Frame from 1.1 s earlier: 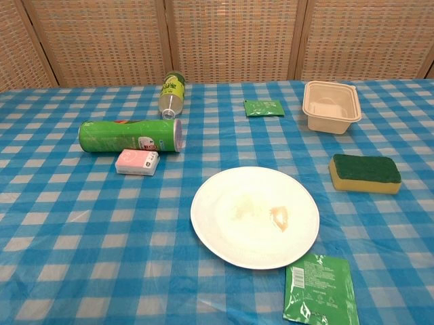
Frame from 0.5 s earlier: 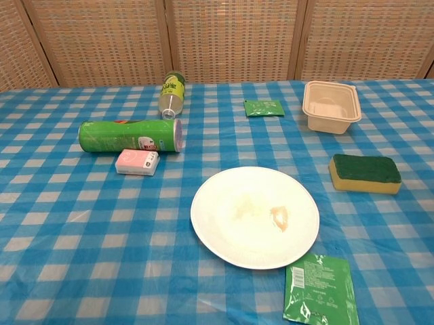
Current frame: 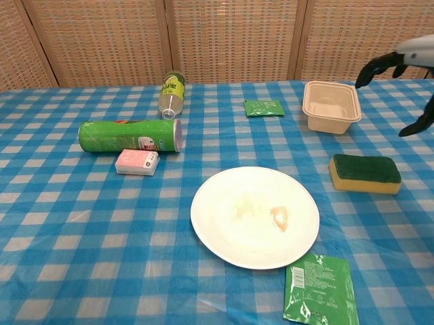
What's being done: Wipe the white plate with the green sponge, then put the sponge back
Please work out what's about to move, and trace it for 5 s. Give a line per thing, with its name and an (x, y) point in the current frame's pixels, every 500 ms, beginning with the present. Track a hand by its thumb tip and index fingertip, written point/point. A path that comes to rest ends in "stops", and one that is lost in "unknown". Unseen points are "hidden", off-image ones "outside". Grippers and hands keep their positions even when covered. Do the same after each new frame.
green and yellow sponge: (365, 174) (365, 174) (365, 173) (356, 166) (322, 155) (287, 170) (272, 193) (264, 199) (266, 207) (263, 207) (257, 209)
five-fingered robot hand: (400, 135)/(357, 87) (355, 175)/(325, 138) (349, 184)/(326, 153) (337, 175)/(321, 148) (305, 160)/(290, 132) (272, 174)/(255, 144) (256, 202)/(241, 173) (248, 210)/(233, 181) (248, 218)/(235, 190) (244, 219)/(231, 190) (238, 222)/(224, 191)

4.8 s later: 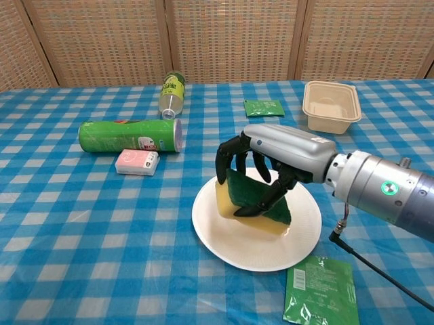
green and yellow sponge: (252, 202) (263, 219) (263, 221) (269, 210) (278, 220) (269, 214) (261, 209) (260, 218) (260, 218) (286, 167) (319, 152)
white plate: (257, 219) (265, 222) (264, 223) (263, 223) (270, 223) (258, 225) stops
five-fingered robot hand: (235, 214)/(221, 183) (244, 233)/(230, 204) (243, 235)/(230, 206) (249, 221)/(237, 192) (258, 234)/(244, 206) (249, 224)/(238, 196) (240, 213)/(232, 185) (238, 222)/(230, 193) (239, 221)/(232, 192) (266, 170)/(262, 140) (325, 169)/(301, 114)

